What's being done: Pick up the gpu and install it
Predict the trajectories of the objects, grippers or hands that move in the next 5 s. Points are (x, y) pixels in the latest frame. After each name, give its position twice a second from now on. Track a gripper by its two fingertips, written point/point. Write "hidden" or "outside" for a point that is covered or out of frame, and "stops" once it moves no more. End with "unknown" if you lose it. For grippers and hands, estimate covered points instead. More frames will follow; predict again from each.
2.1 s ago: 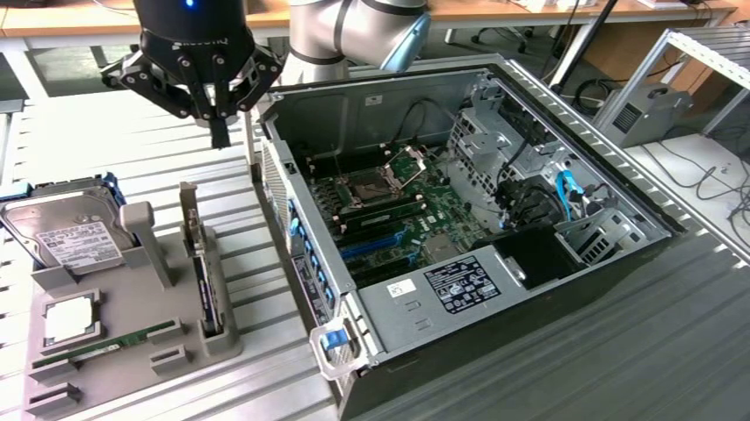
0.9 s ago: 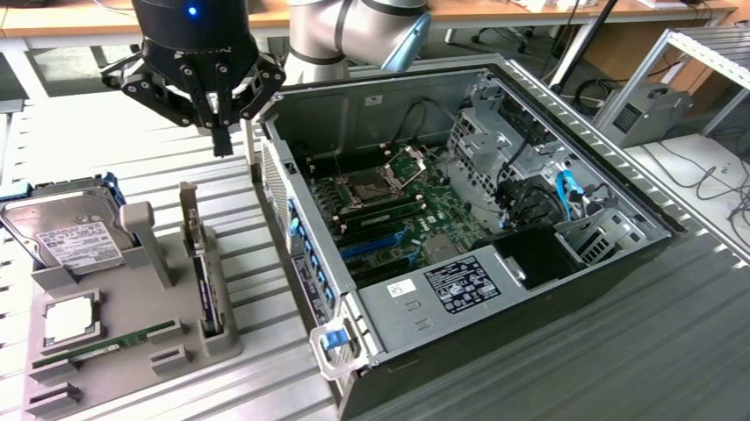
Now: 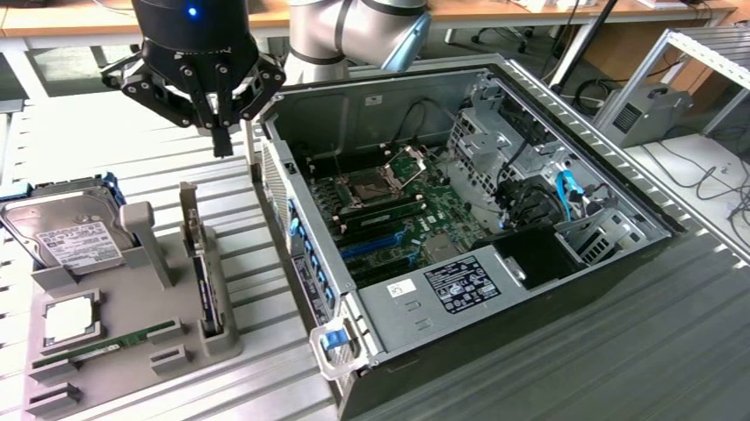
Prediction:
gripper: (225, 150)/(224, 150) (225, 152)/(224, 152) (226, 154)/(225, 154) (226, 156)/(225, 156) (227, 159)/(226, 159) (227, 160)/(227, 160) (228, 161)/(227, 161) stops

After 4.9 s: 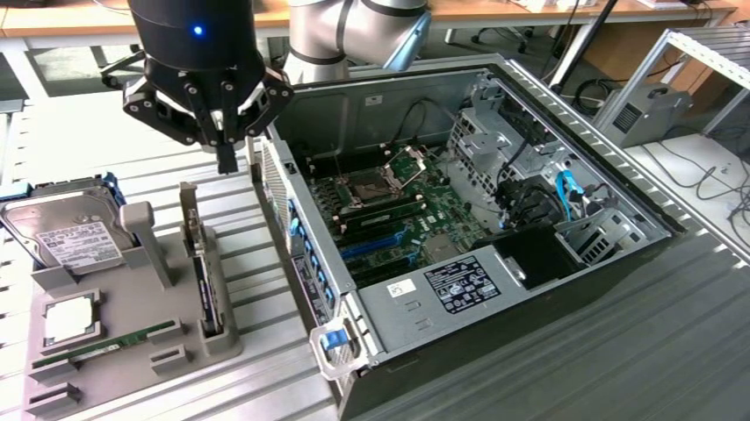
gripper: (229, 166)/(229, 166) (230, 167)/(229, 167) (230, 168)/(229, 168) (230, 169)/(230, 170) (230, 170)/(230, 170) (231, 173)/(231, 173) (232, 175)/(231, 175) (232, 176)/(232, 176) (232, 177)/(232, 177) stops

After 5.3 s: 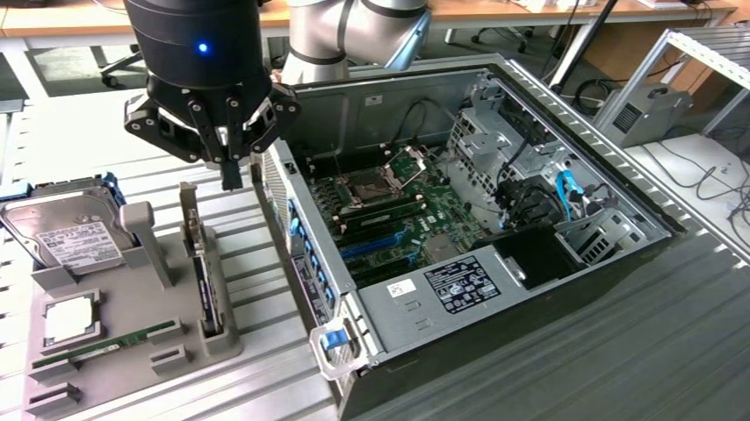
gripper: (234, 182)/(233, 183) (234, 183)/(233, 183) (234, 183)/(233, 183) (251, 179)/(215, 185) (276, 168)/(185, 182) (278, 166)/(181, 181) (273, 169)/(188, 183) (246, 181)/(221, 185) (237, 182)/(230, 183) (264, 174)/(200, 185) (257, 177)/(209, 185)

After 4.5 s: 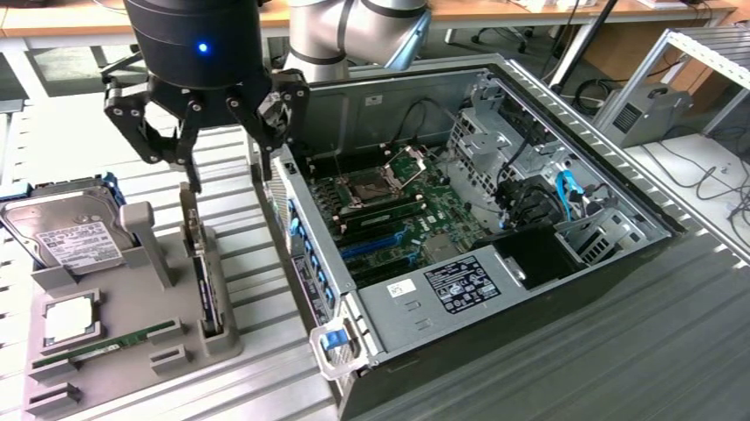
gripper: (264, 174)/(200, 185) (257, 177)/(209, 185) (244, 181)/(223, 185) (234, 183)/(233, 183) (234, 183)/(233, 183) (234, 184)/(233, 184) (234, 189)/(233, 189) (226, 194)/(225, 194) (215, 197)/(215, 197) stops

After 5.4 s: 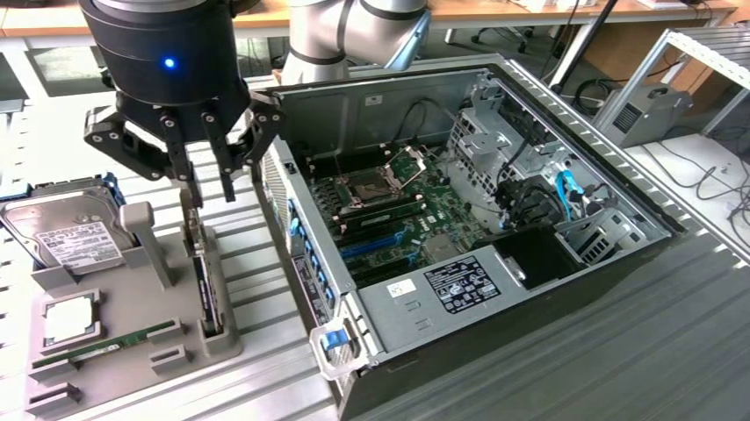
gripper: (223, 196)/(207, 199) (236, 193)/(192, 200) (243, 190)/(184, 201) (243, 190)/(184, 201) (243, 191)/(184, 202) (243, 193)/(184, 203) (243, 194)/(184, 204) (243, 195)/(184, 206) stops

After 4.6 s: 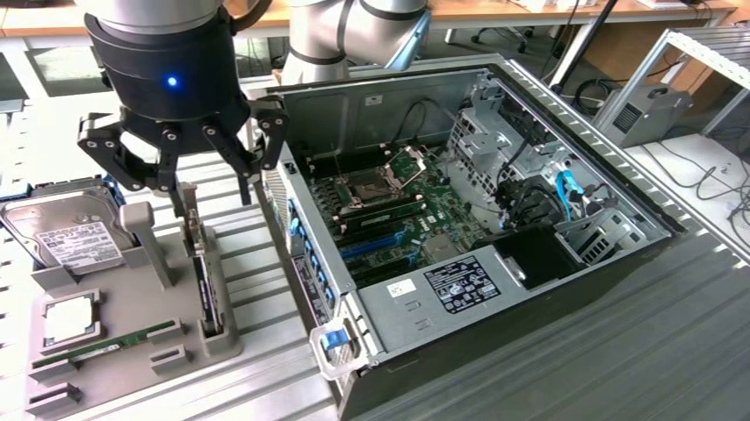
gripper: (244, 198)/(186, 209) (244, 200)/(186, 211) (244, 201)/(187, 212) (244, 203)/(187, 214) (244, 205)/(188, 216) (245, 216)/(190, 226) stops

